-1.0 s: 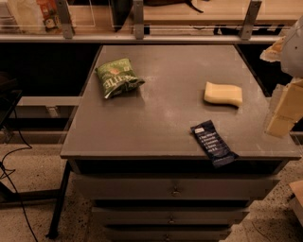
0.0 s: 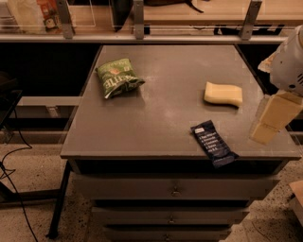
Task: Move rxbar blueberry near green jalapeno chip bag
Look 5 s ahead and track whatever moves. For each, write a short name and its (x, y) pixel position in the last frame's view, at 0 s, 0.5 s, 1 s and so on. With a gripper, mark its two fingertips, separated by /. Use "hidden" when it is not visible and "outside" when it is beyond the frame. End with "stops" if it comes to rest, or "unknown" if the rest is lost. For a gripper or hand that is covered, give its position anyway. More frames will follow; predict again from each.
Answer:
dark blue snack bar: (214, 144) (214, 144) (214, 144) (214, 144) (213, 143) (212, 142) (212, 142) (210, 141) (210, 140) (210, 136) (208, 123)
robot gripper: (256, 145)/(251, 133) (239, 148)/(235, 136) (222, 151)/(222, 138) (214, 153)/(216, 139) (211, 155)/(215, 141) (210, 157)/(216, 143) (210, 157)/(217, 145) (210, 156)/(218, 143) (210, 155)/(218, 142) (213, 150)/(219, 138) (212, 137)/(218, 125)

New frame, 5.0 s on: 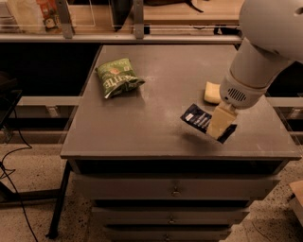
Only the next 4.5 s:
dark blue snack bar: (208, 123) (197, 110) (182, 101) (167, 103) (152, 107) (147, 107) (144, 104) (142, 102) (143, 96) (144, 99)
robot gripper: (212, 137)/(218, 125) (201, 123)/(207, 112) (187, 114)/(193, 103) (171, 116)/(177, 105) (157, 119)/(162, 108) (151, 118)/(157, 107) (149, 115)/(154, 104) (147, 112)/(152, 101) (148, 106)/(152, 96) (143, 114)/(152, 93)

